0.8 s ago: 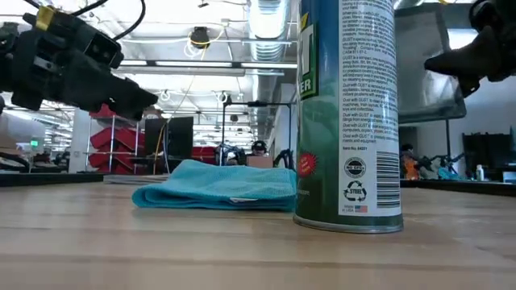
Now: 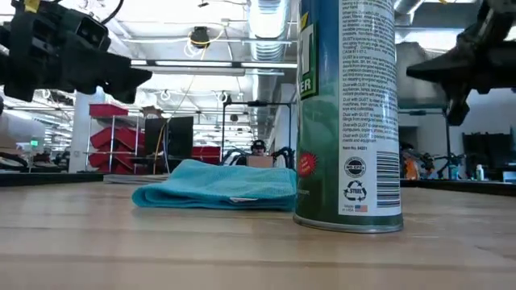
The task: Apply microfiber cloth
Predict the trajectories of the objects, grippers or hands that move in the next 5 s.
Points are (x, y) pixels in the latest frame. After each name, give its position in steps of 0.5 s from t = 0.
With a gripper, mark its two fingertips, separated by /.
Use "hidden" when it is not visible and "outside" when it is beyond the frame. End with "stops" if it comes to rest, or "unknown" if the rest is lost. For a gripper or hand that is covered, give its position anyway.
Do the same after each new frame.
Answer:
tablet in teal case: (405, 83) (398, 153) (390, 172) (392, 184) (389, 192) (385, 194) stops
left gripper: (150, 74)/(152, 75) (149, 73)/(152, 74) (150, 72)/(152, 73) (150, 72)/(152, 73) (138, 60)/(148, 66) (117, 43)/(139, 56) (110, 39)/(131, 54) (107, 41)/(129, 57) (119, 44)/(136, 61) (120, 22)/(137, 40) (101, 15)/(126, 35)
right gripper: (406, 72)/(411, 74) (401, 142)/(406, 144) (395, 153)/(400, 156) (403, 168)/(408, 174) (396, 158)/(405, 171) (392, 123)/(399, 142) (393, 91)/(396, 95) (415, 68)/(417, 69) (415, 68)/(417, 68) (413, 69)/(415, 70) (412, 71)/(414, 72)

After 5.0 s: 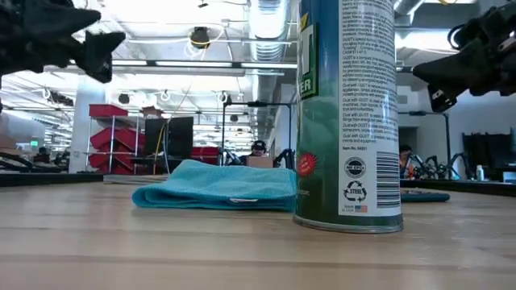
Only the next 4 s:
left gripper: (101, 15)/(126, 35) (89, 21)/(118, 44) (89, 25)/(118, 47) stops

